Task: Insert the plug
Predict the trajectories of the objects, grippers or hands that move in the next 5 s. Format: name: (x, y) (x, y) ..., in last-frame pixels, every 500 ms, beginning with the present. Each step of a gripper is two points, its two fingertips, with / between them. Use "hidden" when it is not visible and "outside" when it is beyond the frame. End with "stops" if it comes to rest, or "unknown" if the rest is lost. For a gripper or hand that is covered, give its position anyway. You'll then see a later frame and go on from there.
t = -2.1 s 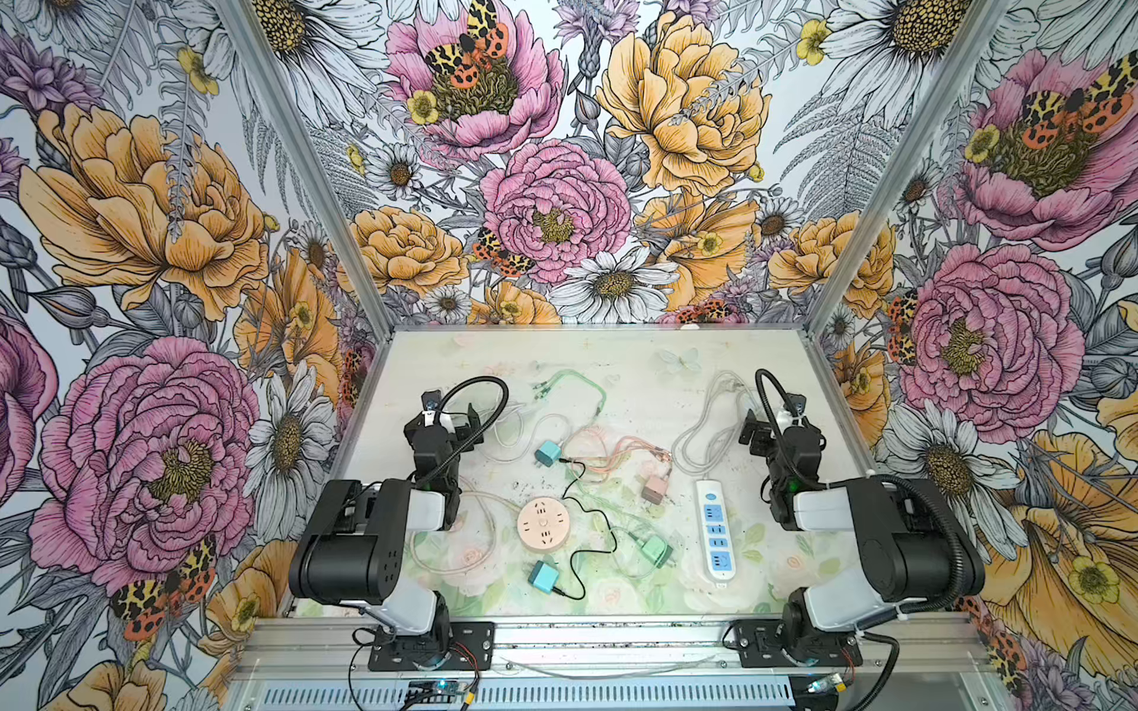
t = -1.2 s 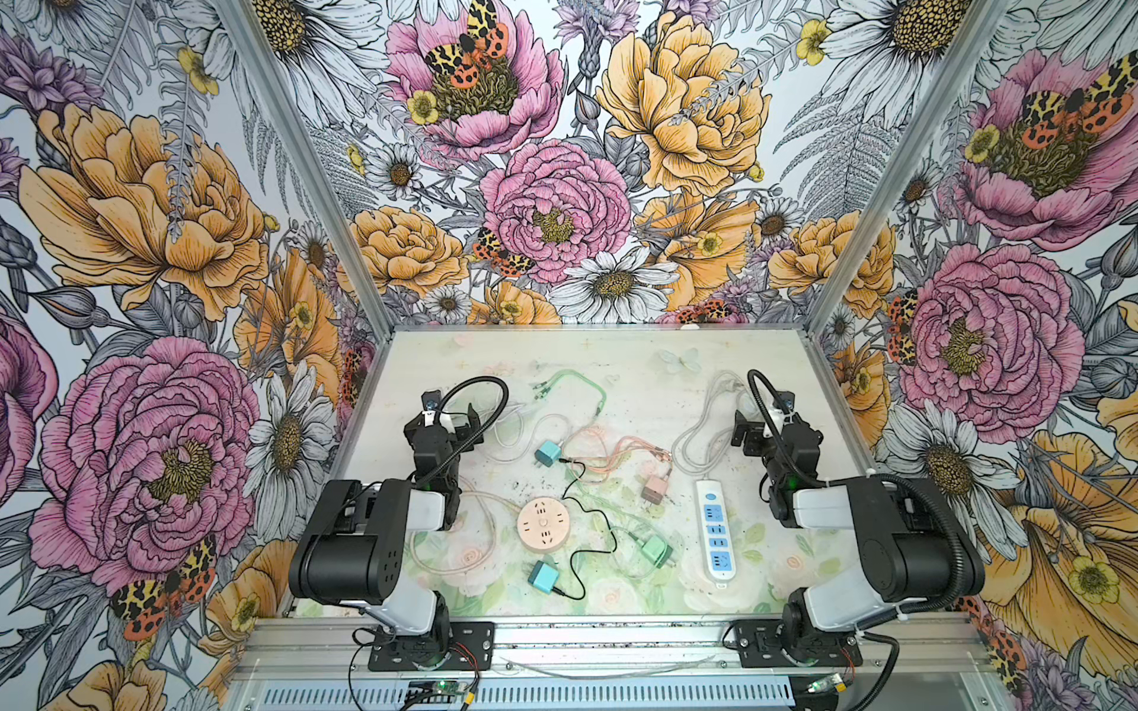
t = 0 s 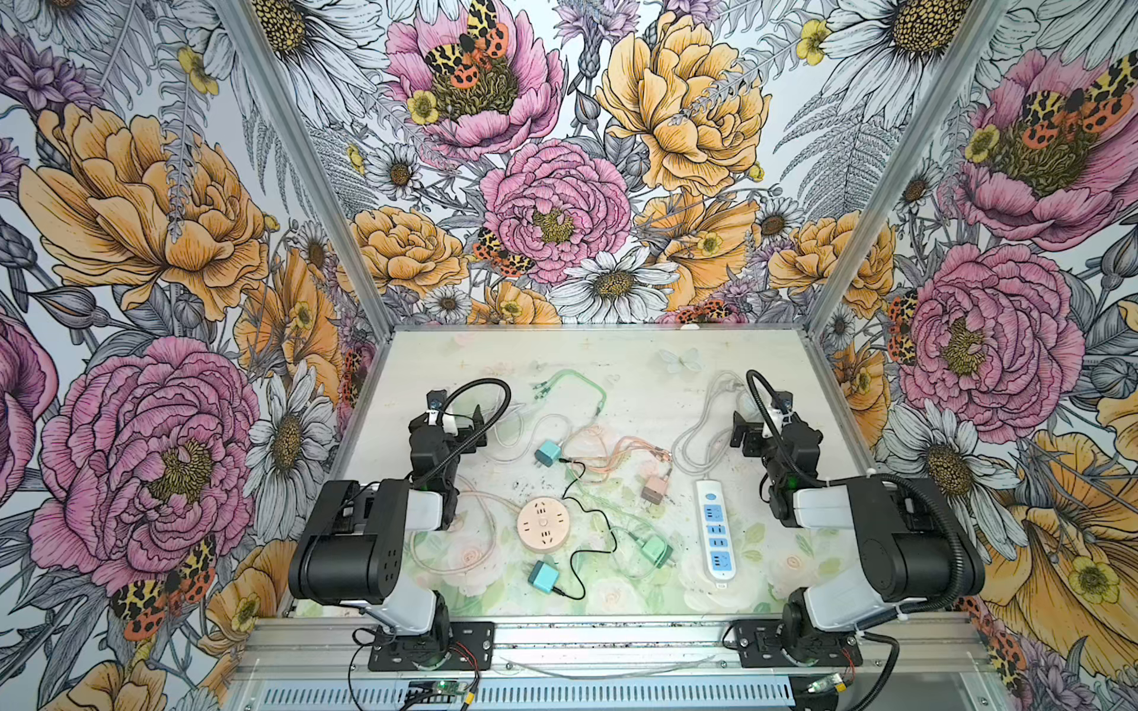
robot's left gripper: (435, 410)/(478, 408) (430, 405)/(474, 402) (443, 382)/(493, 377) (471, 429)/(511, 428) (486, 449)/(518, 449) (506, 467)/(536, 470) (521, 451)/(549, 454) (533, 447)/(558, 452) (540, 452)/(563, 457) (529, 457)/(549, 460) (530, 448)/(554, 453)
robot's right gripper: (737, 413)/(781, 416) (742, 410)/(787, 413) (757, 366)/(807, 373) (718, 378)/(766, 379) (692, 396)/(739, 393) (684, 405)/(730, 399) (685, 405)/(732, 398) (683, 414)/(730, 407) stops

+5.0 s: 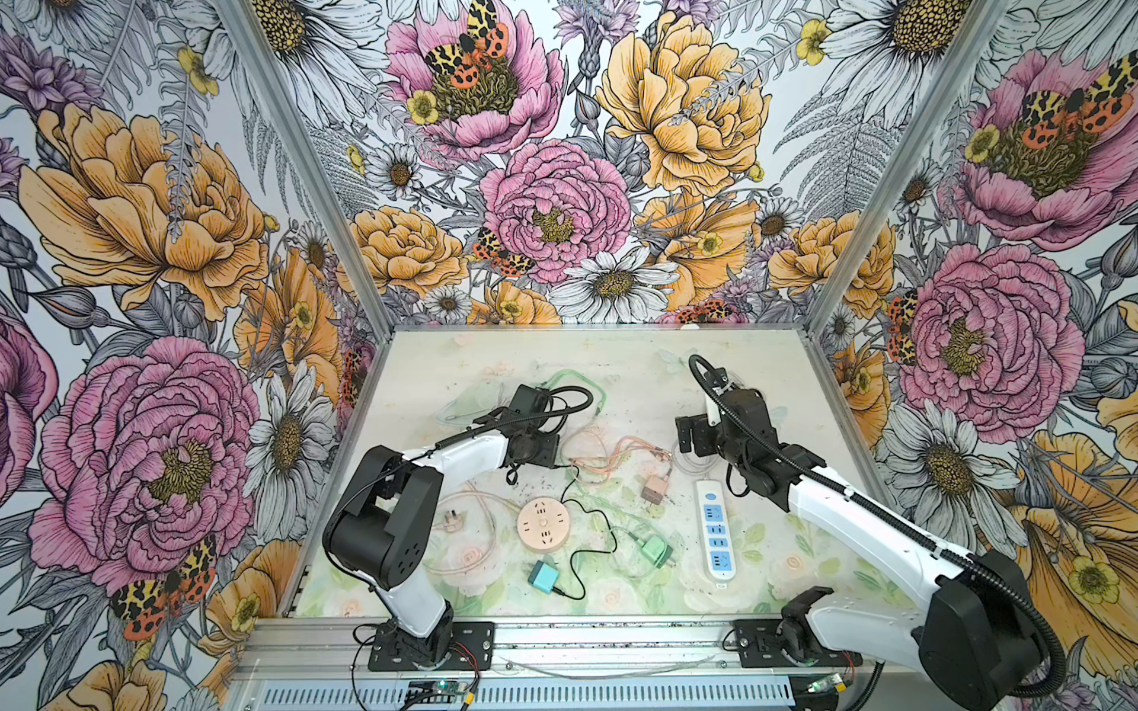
teal charger with white cable: hidden hidden hidden hidden (541, 444) (539, 449) (546, 464) (555, 472) (562, 475) (568, 476) (573, 477)
robot's left gripper: (531, 446)/(554, 451) (533, 451)/(555, 456) (549, 449)/(564, 453) (539, 456)/(556, 459) (536, 450)/(553, 455) (532, 450)/(549, 458) (539, 460)/(555, 471) (548, 469)/(563, 482) (556, 467)/(571, 482) stops
robot's right gripper: (678, 420)/(723, 411) (675, 421)/(721, 412) (672, 423)/(717, 413) (660, 419)/(701, 410) (618, 420)/(647, 408) (586, 445)/(610, 428) (568, 454)/(589, 436) (566, 463)/(584, 446) (563, 470)/(578, 456) (564, 478)/(576, 465) (564, 479)/(575, 468)

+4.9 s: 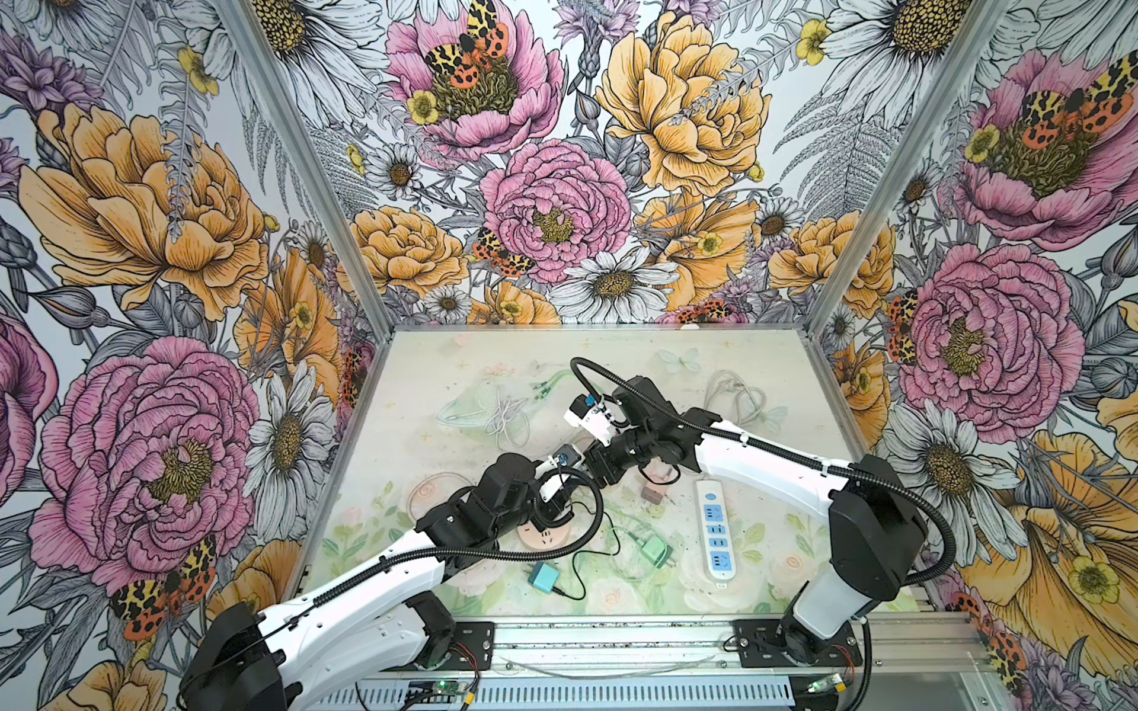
teal charger with white cable: (571, 476) (580, 478) (580, 478) (580, 478) (583, 476) (589, 473) (596, 466) (590, 457) (578, 482) (569, 499) (562, 503)
robot's left gripper: (561, 470)/(574, 486) (565, 476)/(578, 493) (563, 476)/(576, 493) (563, 475)/(575, 492) (564, 475)/(577, 492) (556, 463)/(577, 486) (522, 450)/(550, 464) (506, 444)/(531, 444) (506, 444)/(525, 438) (517, 430)/(532, 425) (497, 433)/(510, 428)
robot's right gripper: (565, 480)/(576, 469) (566, 480)/(575, 471) (569, 483)/(576, 476) (570, 483)/(577, 476) (572, 484)/(579, 477) (577, 478)/(583, 470) (587, 473)/(594, 464) (590, 464)/(596, 454) (578, 489)/(582, 477) (571, 505)/(573, 492) (563, 507)/(565, 493)

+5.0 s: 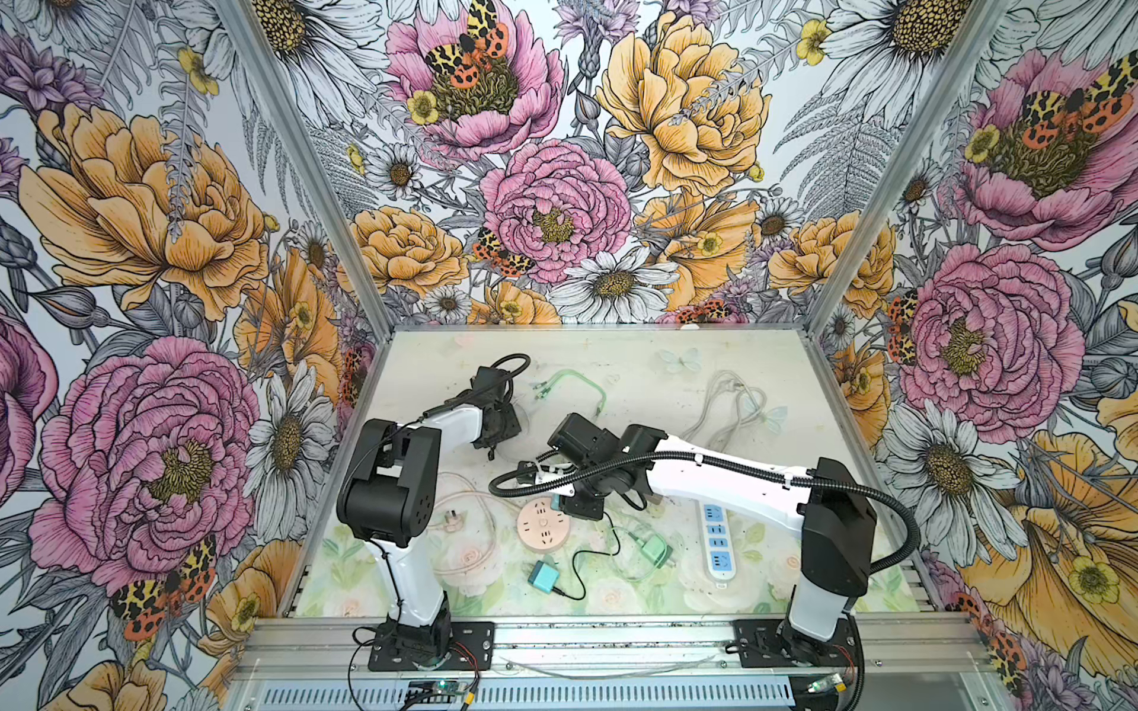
robot's left gripper: (497, 433)/(510, 428) (487, 413)/(502, 406) (471, 436)/(488, 428) (461, 443)/(478, 434) (459, 453)/(476, 443) (459, 458)/(477, 448) stops
robot's right gripper: (563, 507)/(564, 493) (557, 510)/(556, 496) (552, 509)/(549, 496) (549, 511)/(545, 498) stops

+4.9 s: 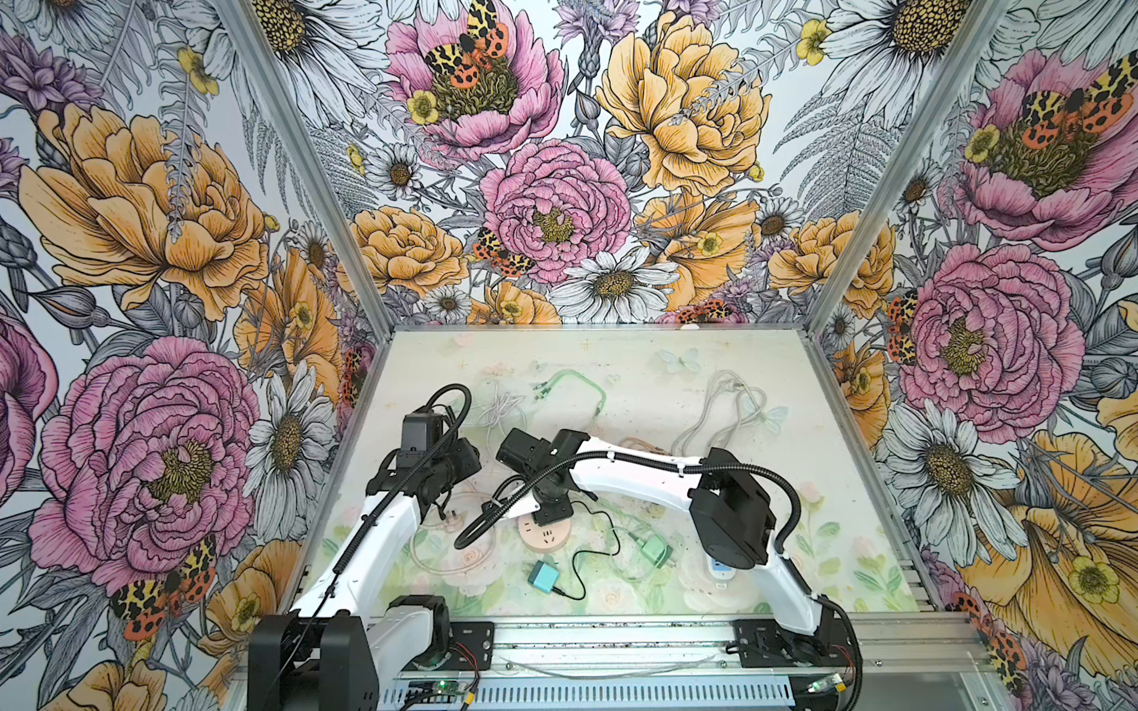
robot's left gripper: (460, 463)/(477, 453) (459, 461)/(477, 451) (460, 462)/(477, 452) (461, 463)/(479, 453) (474, 465)/(492, 457) (492, 476)/(510, 470) (486, 478)/(500, 473) (492, 492)/(504, 488) stops
robot's right gripper: (545, 515)/(540, 499) (545, 514)/(540, 496) (555, 516)/(548, 489) (573, 529)/(565, 493) (615, 522)/(614, 485) (615, 508)/(622, 484) (595, 524)/(596, 523) (586, 531)/(586, 531) (582, 533)/(582, 532) (568, 523)/(568, 522) (572, 516)/(574, 513)

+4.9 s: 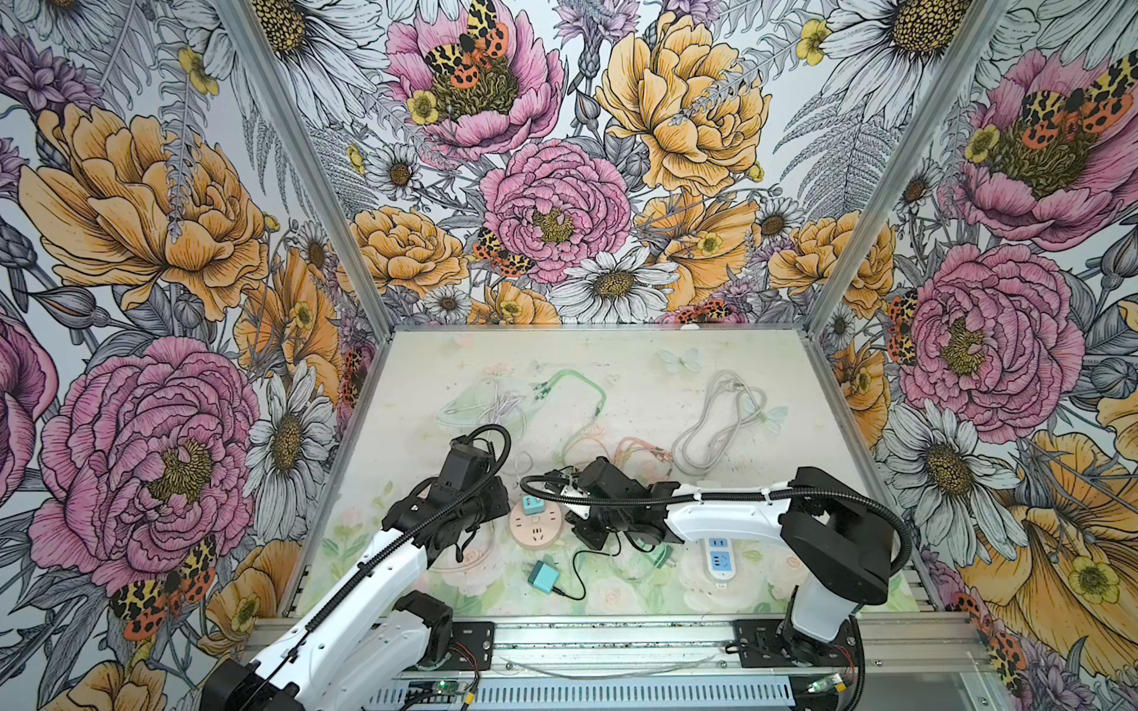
robot's left gripper: (491, 497)/(506, 492) (494, 504)/(512, 499) (507, 526)/(528, 520) (520, 561)/(550, 554) (519, 579)/(548, 567) (523, 588)/(553, 573) (520, 591)/(550, 572) (524, 582)/(554, 562) (522, 588)/(551, 567) (529, 590)/(555, 570) (533, 586)/(550, 571)
robot's right gripper: (568, 518)/(568, 517) (573, 518)/(585, 496) (588, 517)/(604, 490) (592, 525)/(609, 495) stops

